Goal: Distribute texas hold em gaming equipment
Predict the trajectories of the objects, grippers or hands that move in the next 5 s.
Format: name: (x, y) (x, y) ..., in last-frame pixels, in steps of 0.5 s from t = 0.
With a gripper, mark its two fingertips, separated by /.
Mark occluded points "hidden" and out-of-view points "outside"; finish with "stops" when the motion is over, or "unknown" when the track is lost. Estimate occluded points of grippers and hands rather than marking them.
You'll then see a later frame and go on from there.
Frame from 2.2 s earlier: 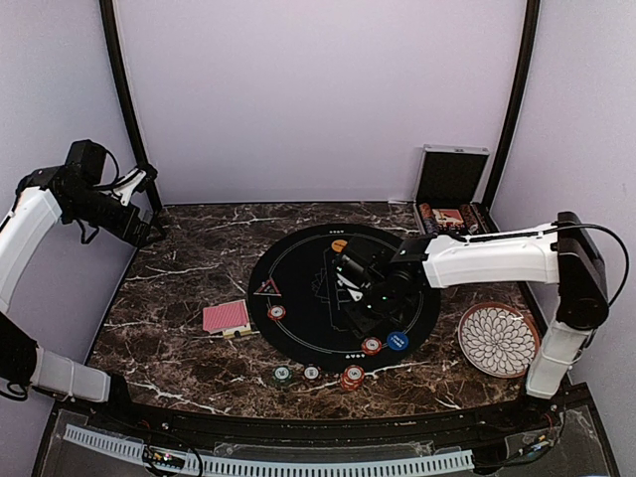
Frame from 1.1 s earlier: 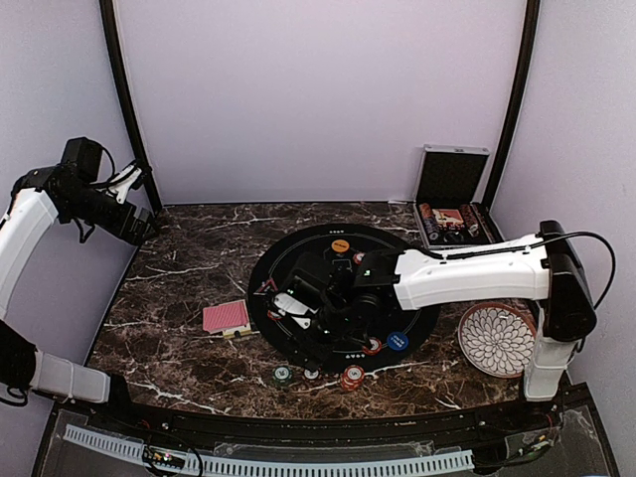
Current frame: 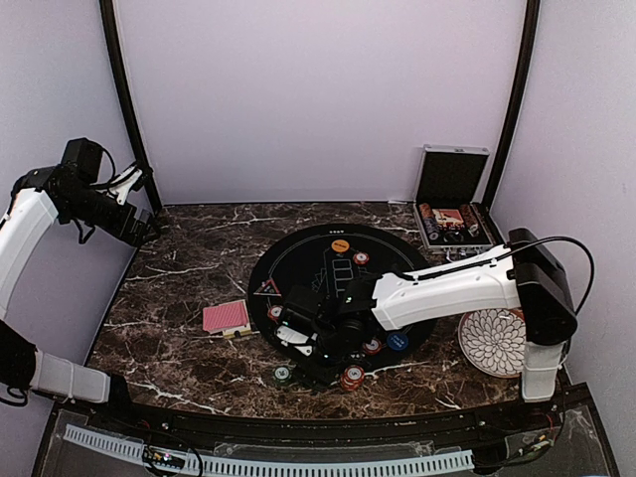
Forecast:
right gripper: (309, 386)/(322, 372) (310, 384)/(320, 372) (310, 384)/(320, 372) (310, 383)/(320, 371) (317, 376)/(327, 364) (339, 319)/(348, 308) (342, 275)/(351, 265) (339, 276)/(348, 266) (337, 277)/(349, 266) (334, 268)/(350, 255) (325, 291)/(343, 278)

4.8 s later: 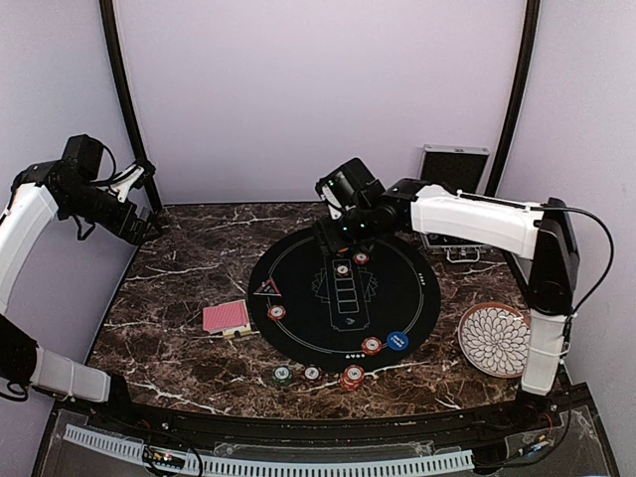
right gripper: (329, 254)/(348, 242) (320, 348)/(336, 333) (312, 381)/(328, 366) (309, 386)/(323, 371) (310, 384)/(322, 372) (310, 384)/(320, 372) (310, 385)/(320, 373) (310, 383)/(320, 371) (310, 382)/(321, 370) (308, 383)/(323, 367) (308, 389)/(324, 372)

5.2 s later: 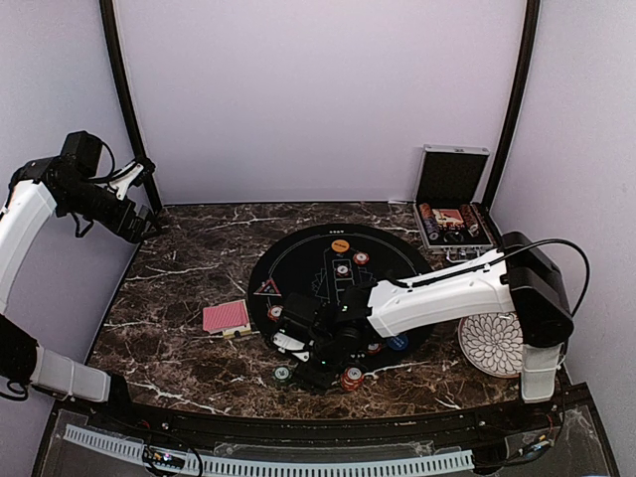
right gripper: (308, 392)/(324, 375) (309, 389)/(321, 375) (309, 385)/(319, 374) (307, 370)/(317, 358) (306, 309)/(315, 298) (293, 302)/(302, 291) (292, 299)/(301, 288) (291, 301)/(304, 287) (291, 300)/(307, 284) (297, 331)/(314, 315) (305, 382)/(322, 366)

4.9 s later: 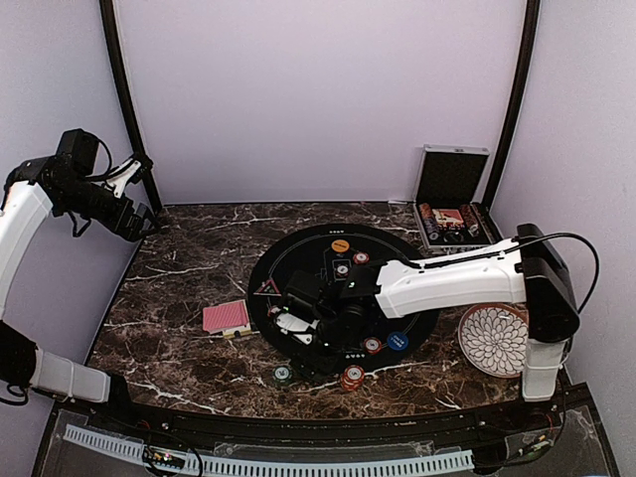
right gripper: (305, 382)/(322, 365) (305, 386)/(321, 369) (306, 384)/(318, 370) (308, 382)/(318, 370) (318, 372)/(328, 360) (338, 365)/(348, 353) (343, 357)/(355, 345) (331, 346)/(348, 330) (307, 365)/(323, 348) (282, 384)/(298, 367) (278, 388)/(292, 373)

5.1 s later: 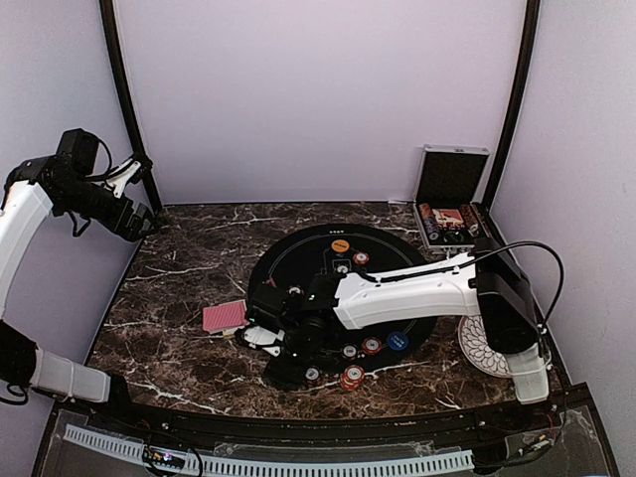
right gripper: (278, 389)/(292, 374) (278, 386)/(288, 374) (278, 385)/(288, 373) (282, 362)/(292, 350) (313, 299)/(323, 288) (361, 249)/(370, 239) (374, 255)/(383, 246) (373, 242)/(389, 232) (308, 298)/(326, 283) (275, 385)/(292, 368) (275, 391)/(291, 374)

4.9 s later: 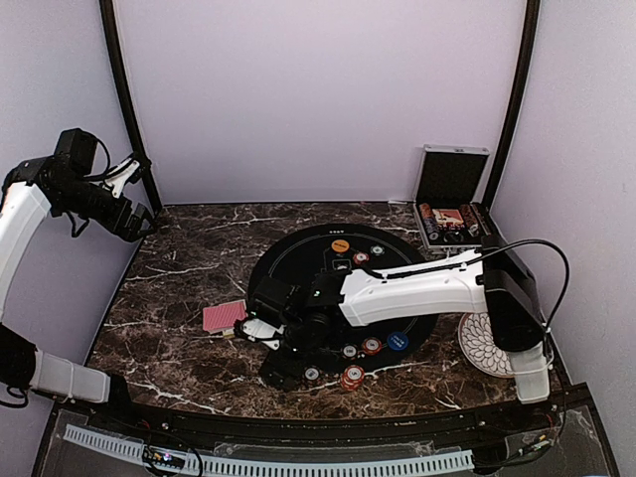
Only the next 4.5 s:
right gripper: (274, 391)/(291, 374) (276, 392)/(292, 375) (277, 387)/(289, 374) (277, 386)/(288, 374) (275, 385)/(286, 373) (276, 381)/(287, 369) (273, 362)/(284, 349) (271, 357)/(285, 343) (277, 388)/(293, 372) (276, 390)/(291, 374)

